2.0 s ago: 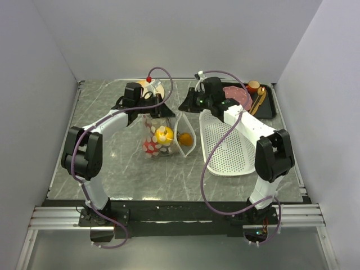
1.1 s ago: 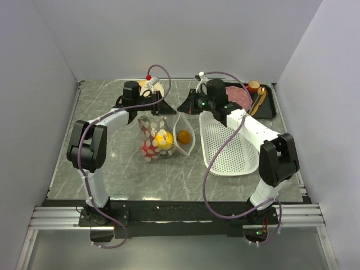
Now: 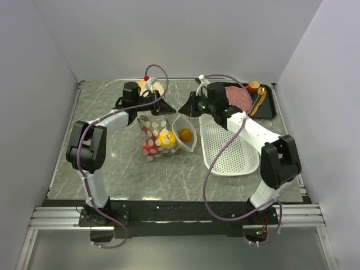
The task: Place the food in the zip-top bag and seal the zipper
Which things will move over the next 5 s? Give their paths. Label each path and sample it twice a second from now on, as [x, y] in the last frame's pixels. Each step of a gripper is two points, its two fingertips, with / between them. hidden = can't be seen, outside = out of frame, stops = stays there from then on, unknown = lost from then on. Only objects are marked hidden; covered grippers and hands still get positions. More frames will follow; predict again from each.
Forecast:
clear polka-dot zip-top bag: [166, 136] [166, 136] [166, 138] [166, 139] [167, 138] [168, 138] [169, 136] [170, 134] [172, 133] [178, 135] [180, 137]
yellow bell pepper: [166, 140] [166, 141] [165, 144] [167, 147] [167, 147] [168, 146] [170, 145] [171, 141] [171, 138] [176, 139] [177, 140]
orange fruit: [186, 135] [185, 135] [185, 139] [186, 143] [186, 143] [188, 143] [189, 140] [190, 139] [191, 138] [196, 137] [197, 142]
red fruit: [150, 148] [149, 148] [149, 147] [148, 148] [149, 148] [150, 148] [151, 147] [155, 147] [159, 147] [171, 152] [171, 152]
cluster of small brown fruit: [168, 148] [168, 149] hidden hidden hidden hidden hidden hidden [176, 146] [185, 147] [185, 150]
robot's left gripper: [175, 111]/[175, 111] [174, 111]/[174, 111] [169, 107]/[170, 106] [173, 105]/[175, 103] [177, 114]/[178, 113] [183, 116]/[183, 116] [183, 114]/[183, 114] [178, 108]/[178, 108] [174, 105]/[174, 105] [174, 105]/[174, 105] [162, 100]/[165, 98]
robot's right gripper: [180, 111]/[180, 111] [180, 113]/[180, 113] [181, 117]/[181, 117] [182, 120]/[182, 120] [183, 118]/[183, 118] [184, 116]/[184, 116] [185, 116]/[185, 116] [184, 117]/[184, 117] [186, 122]/[186, 122] [190, 121]/[190, 121] [191, 126]/[191, 126]

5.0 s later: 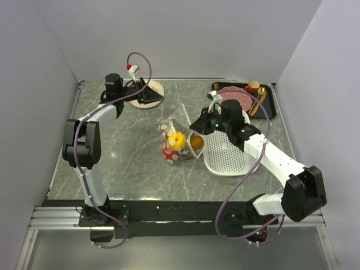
clear polka-dot zip-top bag: [180, 137] [180, 137] [180, 137] [180, 133] [178, 128] [176, 131] [178, 141] [171, 141] [168, 141] [170, 140] [170, 134]
yellow bell pepper: [177, 141] [176, 140] [176, 139] [176, 137] [175, 134] [170, 134] [166, 137] [160, 137] [158, 136] [162, 134] [161, 130]
orange fruit: [197, 142] [196, 142] [196, 142] [196, 140] [195, 137] [188, 135] [179, 136] [176, 136] [173, 135] [172, 135] [169, 133]
red fruit: [170, 152] [171, 152] [171, 152] [172, 148] [171, 143] [172, 145] [179, 156] [170, 155] [164, 154] [163, 153] [164, 150]
cluster of small brown fruit: [184, 150] [184, 150] [184, 150] hidden hidden hidden [187, 139] [182, 141] [179, 141] [179, 140] [179, 137]
robot's left gripper: [162, 100]/[164, 98] [179, 108]/[180, 108] [185, 118]/[185, 118] [182, 112]/[182, 112] [179, 111]/[179, 111] [172, 100]/[172, 100] [145, 96]/[156, 91] [148, 113]/[160, 110] [163, 131]/[177, 130] [161, 141]/[176, 139] [166, 140]/[166, 140]
robot's right gripper: [191, 126]/[191, 126] [190, 126]/[190, 126] [189, 125]/[189, 125] [192, 122]/[192, 122] [191, 121]/[191, 121] [181, 114]/[181, 114] [171, 116]/[171, 116] [171, 126]/[171, 126] [171, 119]/[171, 119] [172, 118]/[172, 118] [173, 115]/[173, 115]

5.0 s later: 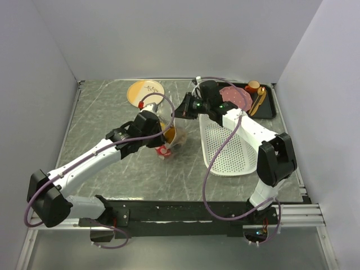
clear polka-dot zip-top bag: [170, 134] [160, 141] [168, 139] [181, 134] [182, 133] [180, 131] [180, 130] [181, 130] [180, 129] [178, 127] [172, 125]
yellow bell pepper: [161, 130] [150, 135] [163, 130] [172, 130] [173, 131] [171, 132] [172, 132] [173, 132] [172, 132] [170, 128] [164, 128]
orange fruit: [169, 133] [162, 127] hidden hidden hidden hidden hidden hidden [184, 140] [183, 138] [178, 136]
red fruit: [164, 150] [148, 154] [158, 151] [173, 148] [174, 149] [173, 150] [174, 150] [175, 148] [175, 147] [176, 144] [171, 142]
cluster of small brown fruit: [179, 137] [168, 143] [176, 144] [188, 135] [188, 135] [188, 136] [189, 136] [191, 135] [189, 133] [187, 130] [179, 127]
robot's left gripper: [166, 140]/[166, 140] [153, 121]/[153, 121] [156, 128]/[156, 128] [153, 129]/[171, 129] [172, 101]/[182, 101] [184, 98]/[186, 98] [184, 106]/[184, 106] [184, 108]/[184, 108] [180, 104]/[180, 104] [175, 101]/[175, 101] [165, 99]/[165, 99]
robot's right gripper: [173, 115]/[173, 115] [177, 117]/[177, 117] [183, 113]/[183, 113] [192, 110]/[192, 110] [190, 112]/[190, 112] [187, 114]/[187, 114] [187, 111]/[187, 111] [188, 110]/[188, 110] [190, 113]/[190, 113] [190, 116]/[190, 116] [189, 122]/[189, 122]

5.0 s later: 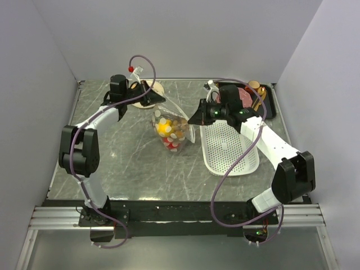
clear polka-dot zip-top bag: [172, 125] [165, 127] [158, 127] [152, 130] [133, 134] [145, 144] [149, 142] [149, 142] [151, 140] stops
yellow bell pepper: [164, 128] [156, 129] [149, 130] [143, 133] [125, 133] [138, 140] [142, 139] [143, 137] [146, 137] stops
orange fruit: [178, 136] [170, 137] [163, 138] [157, 143] [133, 148] [141, 156] [145, 154] [145, 153] stops
red fruit: [171, 142] [164, 145] [157, 145] [149, 146] [121, 140] [132, 135] [134, 134] stops
cluster of small brown fruit: [179, 127] [173, 130] [166, 131] [161, 135] [140, 138] [151, 147] [156, 145] [156, 145] [158, 146] stops
white perforated basket: [229, 141] [229, 141] [229, 141] [229, 141] [229, 141] [229, 141] [229, 141] [227, 141] [222, 141] [218, 141] [214, 140]
robot's left gripper: [165, 99]/[165, 99] [155, 100]/[155, 100] [147, 101]/[147, 101] [145, 105]/[145, 105] [142, 112]/[142, 112] [165, 130]/[165, 130] [167, 124]/[171, 124] [158, 116]/[174, 116] [145, 108]/[162, 107] [133, 112]/[152, 108] [131, 116]/[150, 112]
robot's right gripper: [190, 122]/[190, 122] [185, 130]/[185, 130] [181, 138]/[181, 138] [180, 144]/[180, 144] [178, 152]/[180, 152] [191, 136]/[194, 136] [222, 121]/[227, 123] [227, 129]/[232, 132] [199, 131]/[204, 133] [183, 126]/[189, 128] [204, 136]/[211, 137]

